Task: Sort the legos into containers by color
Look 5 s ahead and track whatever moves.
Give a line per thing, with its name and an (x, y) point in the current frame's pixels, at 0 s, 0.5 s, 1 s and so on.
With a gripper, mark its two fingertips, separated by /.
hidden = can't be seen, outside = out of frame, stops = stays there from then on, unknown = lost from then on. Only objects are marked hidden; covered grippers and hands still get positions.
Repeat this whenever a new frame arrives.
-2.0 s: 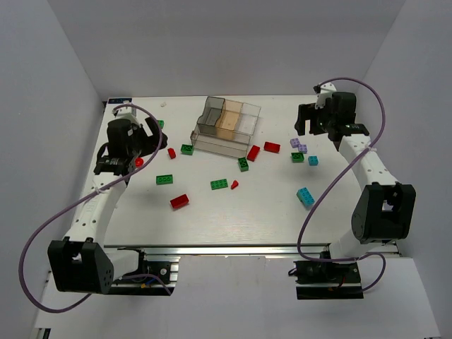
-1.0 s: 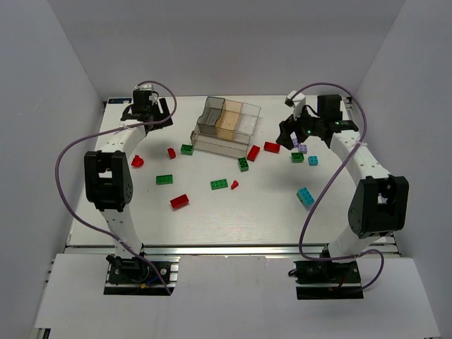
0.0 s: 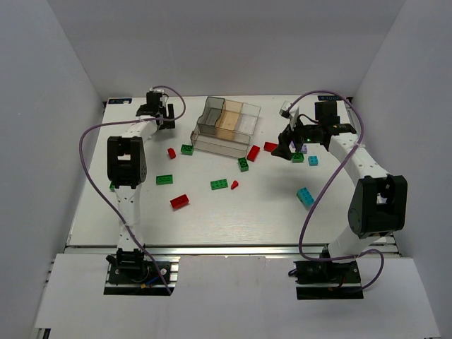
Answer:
long green brick: (219, 184) (219, 184) (219, 184) (219, 184) (219, 184) (219, 184) (219, 184) (215, 173) (210, 159) (206, 122) (207, 110)
robot's left gripper: (151, 126)/(169, 125) (157, 124)/(164, 123) (171, 100)/(177, 98) (206, 97)/(211, 95) (208, 109)/(216, 106) (203, 109)/(207, 107) (161, 142)/(178, 135) (149, 169)/(167, 160) (151, 181)/(169, 172) (159, 183)/(174, 172) (163, 185)/(178, 173)
robot's right gripper: (271, 153)/(280, 137) (272, 153)/(281, 138) (275, 144)/(277, 142) (275, 145)/(275, 145) (274, 145)/(275, 144) (264, 163)/(265, 145) (226, 191)/(220, 173) (216, 190)/(214, 177) (215, 184)/(214, 177) (205, 124)/(209, 118) (203, 109)/(208, 105)

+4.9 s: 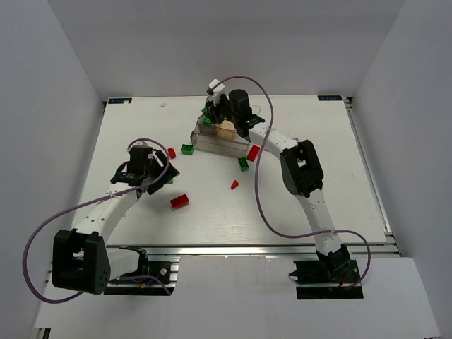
long green brick: (165, 179) (165, 179) (165, 179) (165, 179) (165, 180) (170, 170) (179, 142) hidden (212, 118) stops
robot's left gripper: (162, 184)/(177, 173) (164, 187)/(178, 174) (162, 188)/(175, 172) (161, 192)/(172, 176) (163, 185)/(170, 172) (164, 183)/(168, 177) (184, 127)/(190, 124) (202, 106)/(207, 104) (208, 113)/(219, 110) (183, 109)/(200, 104) (160, 137)/(180, 131)
robot's right gripper: (204, 113)/(209, 108) (201, 107)/(207, 101) (204, 111)/(214, 102) (231, 100)/(243, 89) (246, 127)/(255, 117) (256, 125)/(265, 116) (259, 136)/(259, 136) (261, 142)/(262, 141) (258, 152)/(265, 143) (242, 173)/(251, 166) (236, 173)/(249, 168)

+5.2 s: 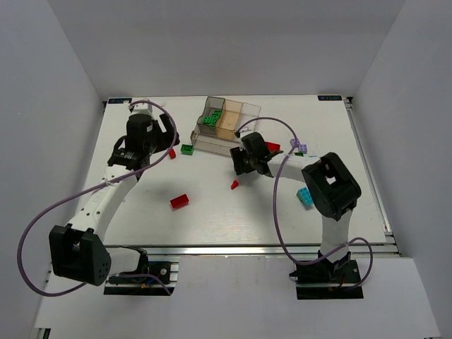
medium green brick: (187, 150) (187, 150) (187, 150) (187, 150) (187, 150) (187, 150) (187, 150) (187, 150) (187, 150) (185, 152) (188, 114)
robot's left gripper: (156, 140)/(177, 134) (155, 151)/(175, 144) (158, 158)/(177, 151) (161, 160)/(179, 151) (165, 162)/(181, 151) (173, 160)/(184, 144) (181, 155)/(187, 138) (182, 156)/(186, 140) (183, 158)/(186, 146) (180, 154)/(183, 147) (180, 112)/(185, 106)
robot's right gripper: (236, 168)/(248, 164) (234, 173)/(240, 169) (206, 130)/(212, 125) (203, 121)/(209, 118) (204, 112)/(212, 108) (210, 115)/(220, 109) (243, 112)/(254, 105) (261, 121)/(272, 115) (271, 121)/(283, 115) (274, 122)/(285, 116) (275, 124)/(287, 118)

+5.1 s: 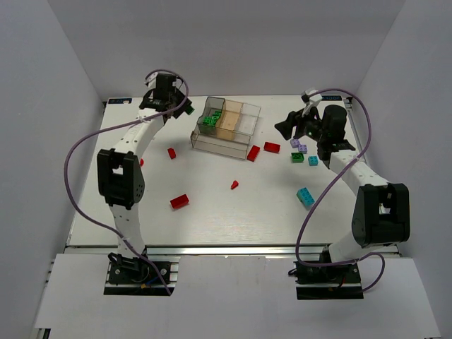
medium green brick: (189, 109) (203, 107) (208, 110) (211, 112) stops
medium green brick: (297, 157) (297, 157) (297, 157) (297, 157) (297, 157) (296, 157) (295, 157) (293, 157) (294, 160) (292, 157) (264, 117)
robot's left gripper: (184, 109)/(190, 103) (199, 107)/(205, 103) (204, 108)/(211, 102) (201, 107)/(206, 104) (162, 123)/(179, 115) (145, 160)/(164, 150) (142, 168)/(161, 156) (142, 168)/(161, 157) (142, 168)/(161, 157) (141, 172)/(160, 161) (141, 175)/(160, 164)
robot's right gripper: (275, 124)/(287, 118) (276, 129)/(288, 122) (279, 131)/(292, 124) (286, 131)/(297, 127) (286, 140)/(298, 130) (296, 162)/(293, 148) (295, 166)/(291, 153) (293, 166)/(290, 152) (293, 170)/(293, 156) (291, 165)/(290, 155) (255, 117)/(259, 107)

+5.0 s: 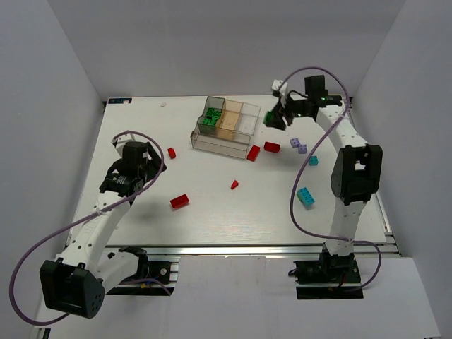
medium green brick: (270, 119) (209, 105) (206, 110) (208, 116) stops
small green brick: hidden hidden hidden hidden hidden hidden (116, 186) (122, 183) (137, 168) (174, 129) (192, 122)
robot's left gripper: (141, 175)/(160, 163) (141, 178)/(160, 167) (142, 181)/(161, 170) (140, 180)/(159, 168) (128, 184)/(137, 176) (113, 197)/(124, 181) (108, 189)/(117, 176) (116, 187)/(120, 179) (133, 169)/(137, 162) (180, 114)/(184, 109) (206, 111)/(211, 106)
robot's right gripper: (265, 125)/(268, 115) (205, 108)/(212, 100) (203, 111)/(211, 103) (204, 113)/(213, 104) (225, 100)/(233, 92) (253, 138)/(261, 125) (261, 136)/(269, 123) (263, 138)/(270, 126) (267, 135)/(269, 131) (271, 137)/(271, 136) (274, 145)/(274, 144)

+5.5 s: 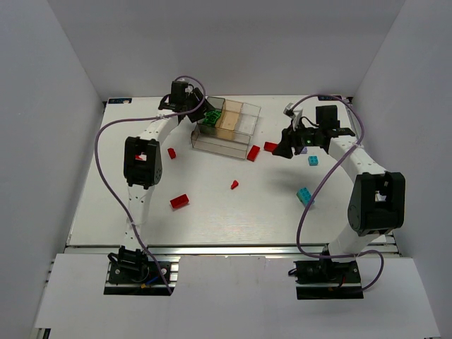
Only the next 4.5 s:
long teal brick: (306, 197) (306, 197) (306, 197) (306, 197) (306, 197) (302, 190) (276, 159) (251, 131) (244, 127) (241, 125)
small green brick: (301, 197) (301, 197) (301, 197) (301, 197) (301, 197) (296, 190) (269, 158) (243, 129) (236, 125) (233, 124)
robot's left gripper: (205, 116)/(214, 109) (191, 101)/(200, 96) (177, 132)/(191, 124) (175, 140)/(190, 133) (175, 145)/(190, 137) (178, 145)/(192, 137) (208, 141)/(215, 135) (228, 127)/(228, 119) (235, 125)/(234, 116) (237, 125)/(236, 117)
robot's right gripper: (272, 152)/(278, 145) (281, 164)/(286, 159) (295, 183)/(310, 172) (300, 196)/(315, 187) (300, 195)/(311, 189) (301, 196)/(307, 193) (272, 156)/(274, 150) (247, 131)/(248, 123) (240, 128)/(240, 120) (237, 126)/(239, 118)

